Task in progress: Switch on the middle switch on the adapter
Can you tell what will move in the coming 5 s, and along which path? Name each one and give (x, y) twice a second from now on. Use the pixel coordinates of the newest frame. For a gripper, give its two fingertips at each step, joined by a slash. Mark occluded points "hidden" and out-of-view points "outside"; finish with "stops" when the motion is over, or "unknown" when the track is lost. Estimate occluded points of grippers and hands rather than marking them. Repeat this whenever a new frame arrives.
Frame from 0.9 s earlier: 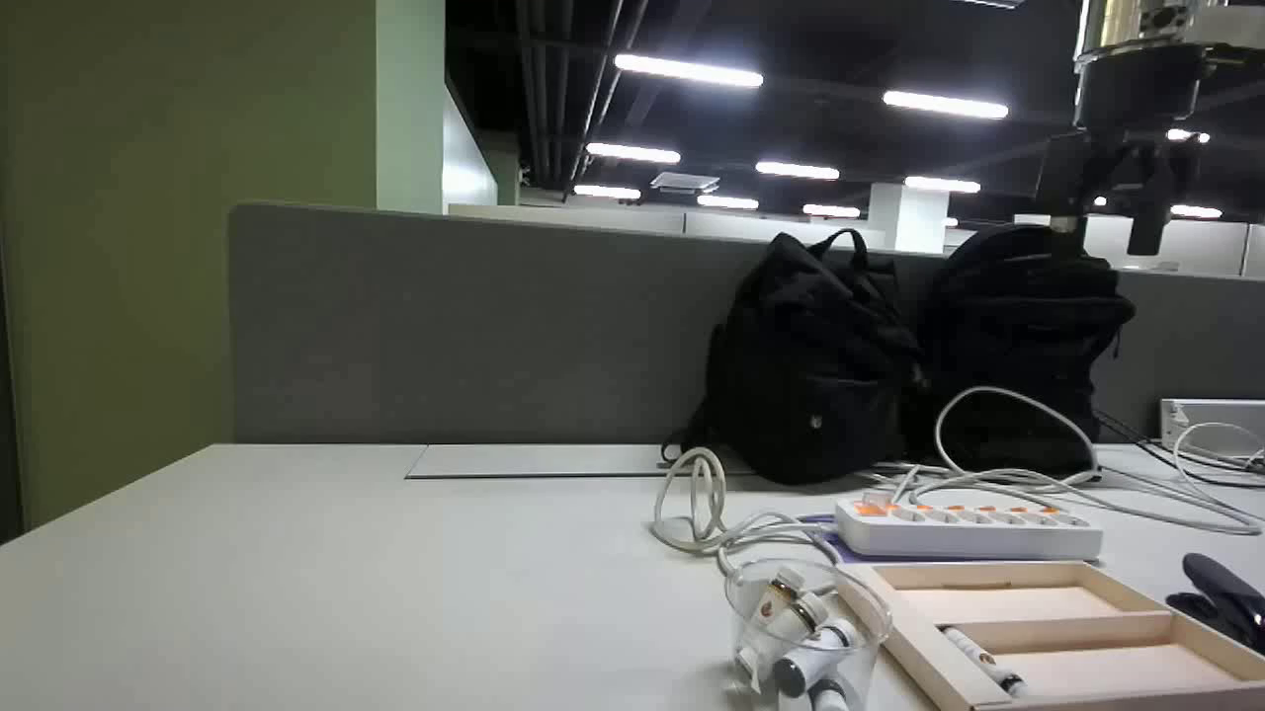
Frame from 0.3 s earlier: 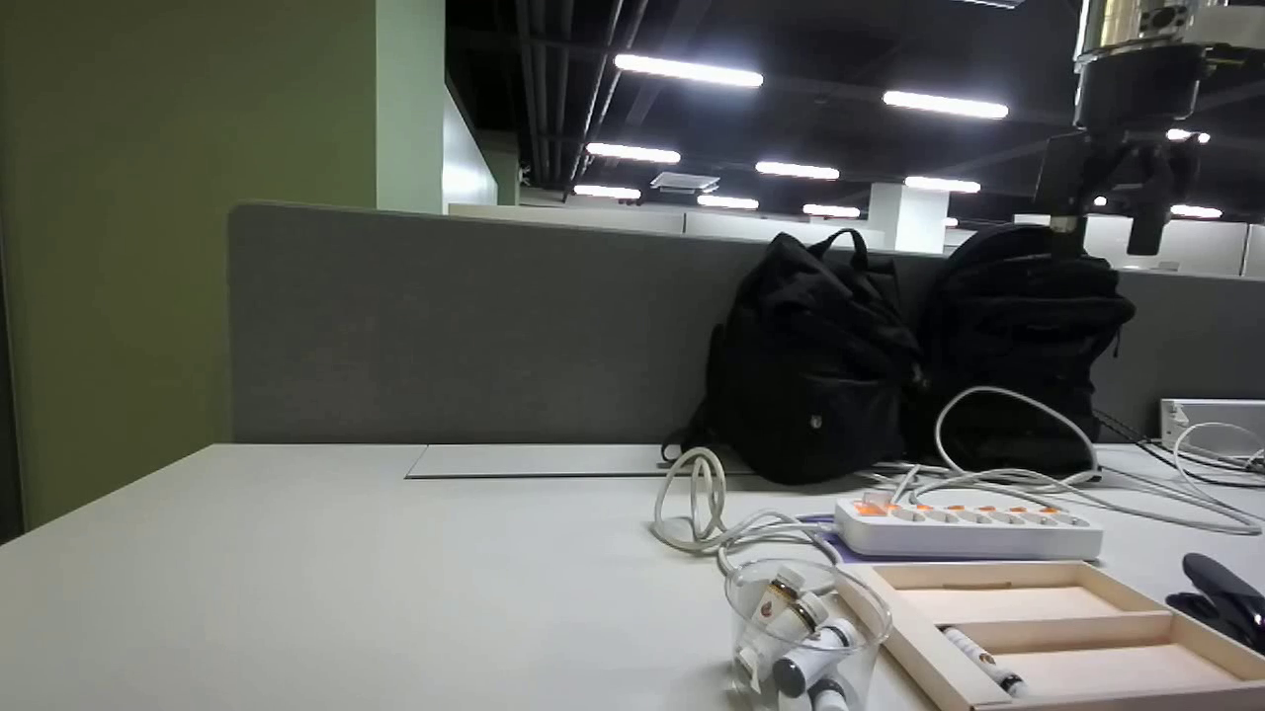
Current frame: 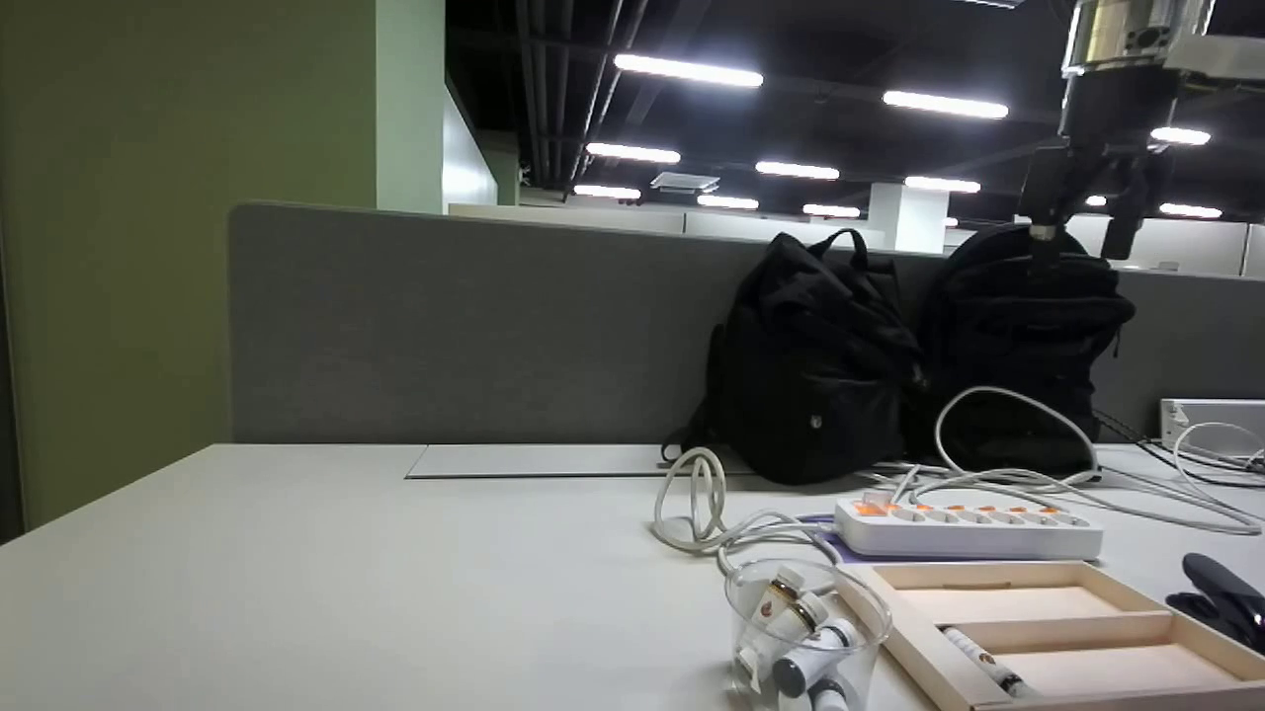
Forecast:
gripper: (1109, 256)/(1046, 264) (1027, 343)/(994, 352) (973, 425)/(968, 426) (966, 439)/(965, 439) (955, 465)/(954, 465) (956, 490)/(955, 490) (966, 501)/(965, 501) stops

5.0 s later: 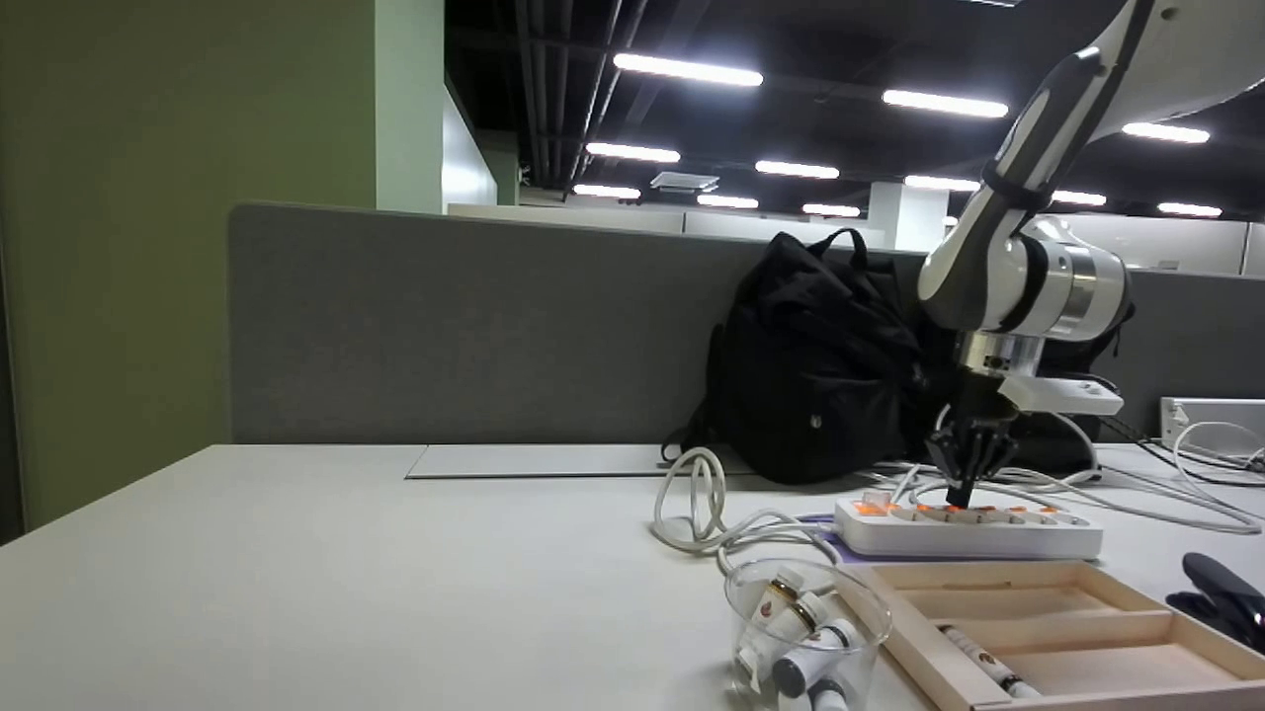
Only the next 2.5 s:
gripper: (958, 504)/(958, 504) (960, 505)/(959, 505) (961, 506)/(960, 505) (962, 499)/(961, 499) (951, 431)/(948, 430) (986, 393)/(964, 390)

